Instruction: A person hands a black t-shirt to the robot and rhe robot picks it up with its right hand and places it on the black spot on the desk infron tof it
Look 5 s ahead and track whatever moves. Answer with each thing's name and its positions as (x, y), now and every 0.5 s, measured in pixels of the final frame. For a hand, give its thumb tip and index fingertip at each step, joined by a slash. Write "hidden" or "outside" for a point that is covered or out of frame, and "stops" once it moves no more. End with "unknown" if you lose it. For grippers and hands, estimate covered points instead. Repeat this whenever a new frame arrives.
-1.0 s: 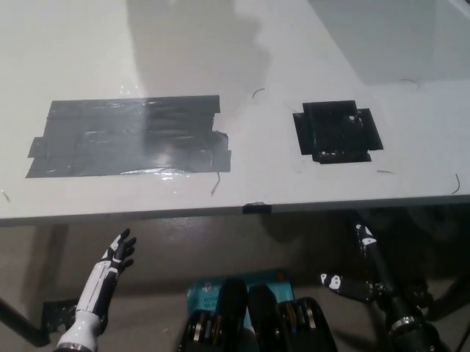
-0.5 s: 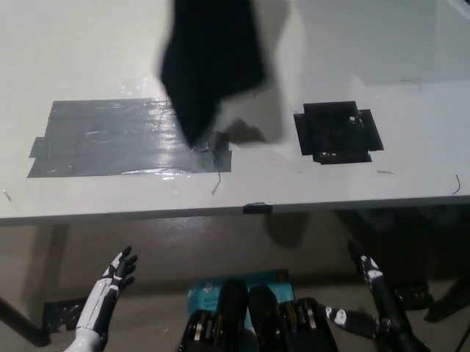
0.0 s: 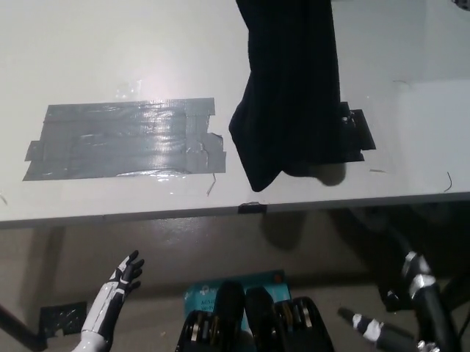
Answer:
black t-shirt: (288, 84) (297, 92) (312, 95) (303, 84) (278, 59) (301, 66) (397, 11) (382, 53) (332, 84) (306, 103) (310, 104)
left robot hand: (131, 265)/(137, 252) (134, 269)/(140, 255) (136, 268)/(142, 254) (140, 261)/(145, 246) (142, 256)/(147, 241) (144, 256)/(149, 241) (144, 251)/(148, 236) stops
right robot hand: (339, 311)/(389, 230) (332, 184)/(402, 82) (330, 113)/(391, 23) (301, 72)/(352, 9) (300, 31)/(340, 0) (322, 6)/(363, 0) outside outside (347, 51)/(365, 26) (325, 103)/(330, 55) (371, 73)/(368, 24)

